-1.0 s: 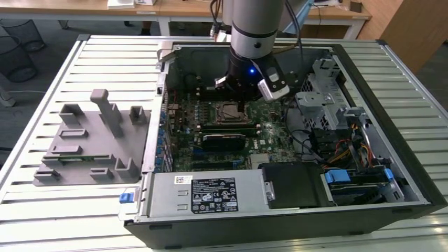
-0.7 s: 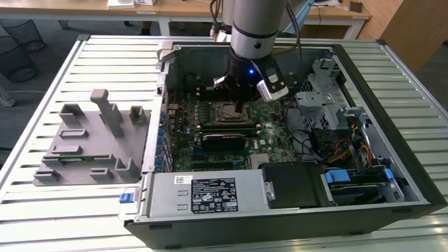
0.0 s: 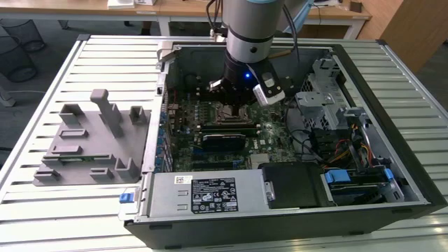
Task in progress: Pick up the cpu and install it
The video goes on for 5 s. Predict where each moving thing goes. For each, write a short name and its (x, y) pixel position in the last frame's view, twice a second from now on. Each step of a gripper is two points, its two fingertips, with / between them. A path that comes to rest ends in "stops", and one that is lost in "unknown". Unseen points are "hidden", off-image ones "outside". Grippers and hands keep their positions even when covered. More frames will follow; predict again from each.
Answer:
gripper: (234, 117)/(234, 117) (231, 119)/(230, 119) (228, 121)/(228, 121) (227, 123)/(227, 123) (226, 122)/(226, 122) (225, 123)/(225, 123) (224, 124)/(224, 124) (222, 125)/(222, 125) stops

